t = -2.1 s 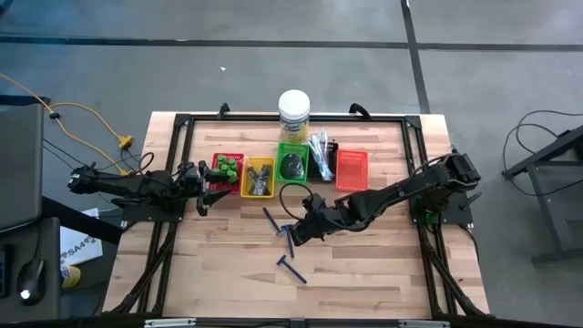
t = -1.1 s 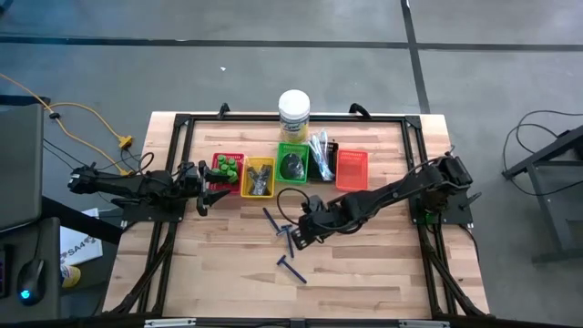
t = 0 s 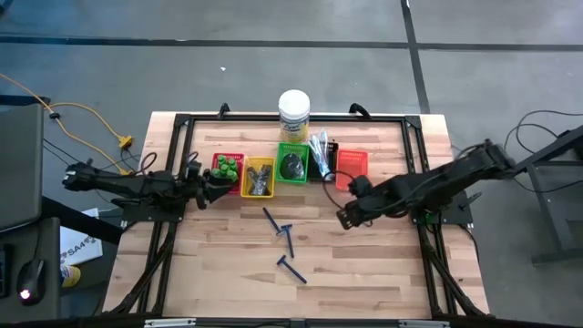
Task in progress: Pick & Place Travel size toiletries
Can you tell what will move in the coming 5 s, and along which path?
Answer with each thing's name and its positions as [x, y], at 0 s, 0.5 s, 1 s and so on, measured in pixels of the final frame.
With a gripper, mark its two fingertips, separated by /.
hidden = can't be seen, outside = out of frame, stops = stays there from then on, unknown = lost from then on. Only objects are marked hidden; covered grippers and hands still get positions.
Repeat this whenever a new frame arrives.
robot's left gripper: [233, 182]/[232, 189] [243, 186]/[243, 192] [257, 208]/[263, 217] [269, 225]/[277, 233] [272, 226]/[282, 231] [273, 234]/[283, 238] [276, 232]/[286, 237] [277, 234]/[283, 236] [278, 235]/[281, 236] [279, 238]/[279, 238] [283, 242]/[283, 242]
robot's right gripper: [348, 209]/[356, 205] [355, 206]/[363, 202] [360, 196]/[367, 191] [365, 191]/[372, 187] stops

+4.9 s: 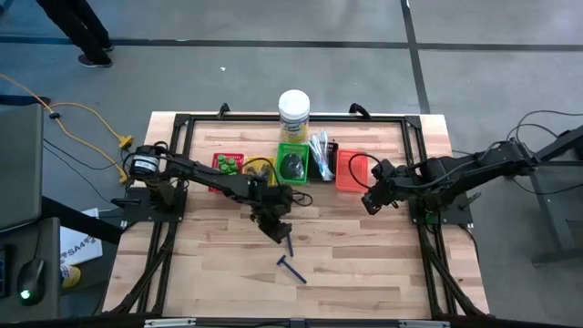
robot's left gripper: [280, 242]/[280, 242] [300, 236]/[300, 236] [303, 237]/[303, 237] [303, 237]/[303, 237] [303, 237]/[303, 237] [302, 238]/[302, 238] [301, 238]/[301, 239] [301, 238]/[299, 239] [294, 221]/[292, 226] [286, 193]/[290, 201] [285, 194]/[289, 202]
robot's right gripper: [366, 194]/[373, 189] [352, 206]/[354, 196] [327, 209]/[327, 199] [321, 203]/[320, 193] [316, 214]/[313, 204] [307, 218]/[304, 210] [304, 213]/[303, 210] [304, 212]/[304, 210] [312, 206]/[312, 205] [342, 182]/[343, 181] [354, 170]/[355, 169]

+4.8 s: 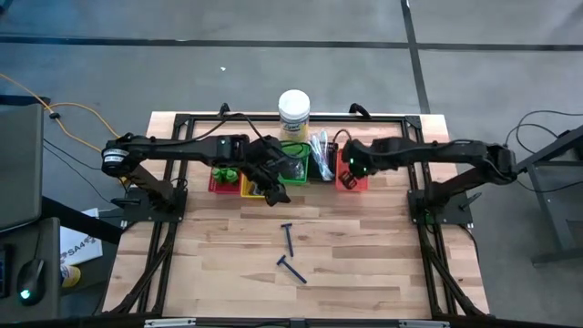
robot's left gripper: [285, 192]/[290, 201] [282, 194]/[287, 203] [280, 194]/[285, 203] [279, 197]/[284, 206] [275, 209]/[280, 221] [278, 219]/[278, 235] [287, 239]/[281, 253] [292, 261]/[283, 273] stops
robot's right gripper: [352, 169]/[354, 168] [356, 174]/[358, 172] [353, 175]/[360, 172] [355, 171]/[361, 169] [354, 179]/[359, 177] [352, 194]/[356, 190] stops

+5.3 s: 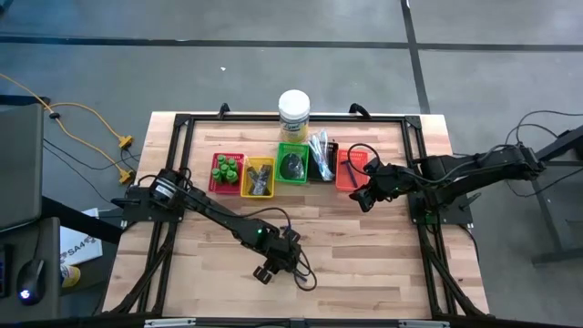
blue disposable razor: [291, 270] [289, 262] [288, 260] [291, 249] [294, 238] [298, 228] [302, 222] [307, 215] stops
robot's left gripper: [290, 261]/[284, 269] [286, 261]/[282, 267] [285, 259]/[281, 264] [283, 261]/[280, 265] [276, 254]/[276, 255] [287, 228]/[287, 229] [290, 214]/[290, 215] [294, 213]/[294, 215] [301, 213]/[301, 215] stops
robot's right gripper: [349, 196]/[354, 193] [349, 196]/[354, 193] [349, 196]/[354, 193] [350, 196]/[354, 193] [348, 199]/[352, 195] [331, 226]/[331, 219] [315, 227]/[316, 217] [309, 226]/[311, 209] [306, 223]/[308, 208] [304, 220]/[305, 213] [305, 219]/[305, 218]

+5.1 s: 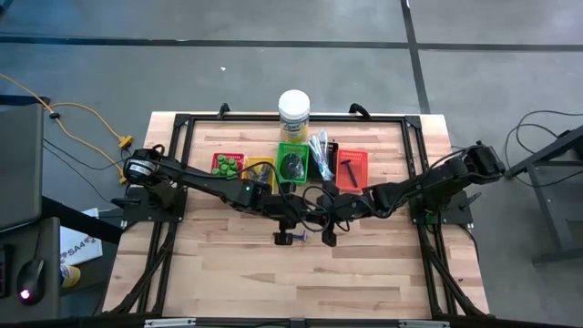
blue disposable razor: [311, 214] [313, 214] [347, 173] [352, 170] [353, 172] hidden hidden hidden [357, 175] stops
robot's left gripper: [303, 215]/[303, 219] [294, 206]/[294, 225] [281, 196]/[284, 215] [282, 196]/[285, 214] [282, 196]/[285, 214] [281, 196]/[285, 214] [280, 209]/[280, 226] [279, 221]/[274, 237] [280, 224]/[276, 240] [280, 229]/[278, 238] [277, 233]/[275, 241]
robot's right gripper: [305, 220]/[305, 219] [311, 219]/[311, 218] [346, 177]/[347, 176] [356, 163]/[357, 163] [355, 164]/[358, 163] [348, 168]/[356, 165] [346, 177]/[352, 173] stops

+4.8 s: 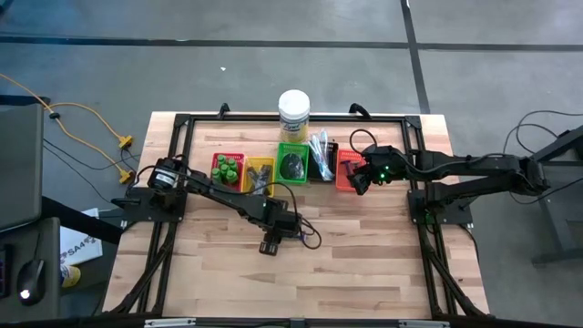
blue disposable razor: [291, 236] [291, 236] [288, 242] [287, 244] [289, 237] [302, 220] [316, 212] [324, 209] stops
robot's left gripper: [279, 233]/[277, 240] [275, 234]/[273, 242] [274, 239]/[273, 242] [271, 245]/[271, 245] [277, 233]/[277, 234] [289, 222]/[289, 223] [307, 211]/[307, 212] [317, 208]/[316, 208] [322, 205]/[322, 206] [321, 206]/[321, 206] [315, 196]/[314, 209]
robot's right gripper: [346, 176]/[352, 172] [346, 177]/[352, 172] [346, 177]/[352, 172] [346, 179]/[351, 174] [344, 199]/[345, 191] [342, 209]/[344, 200] [335, 218]/[337, 209] [328, 217]/[330, 208] [325, 211]/[327, 204] stops

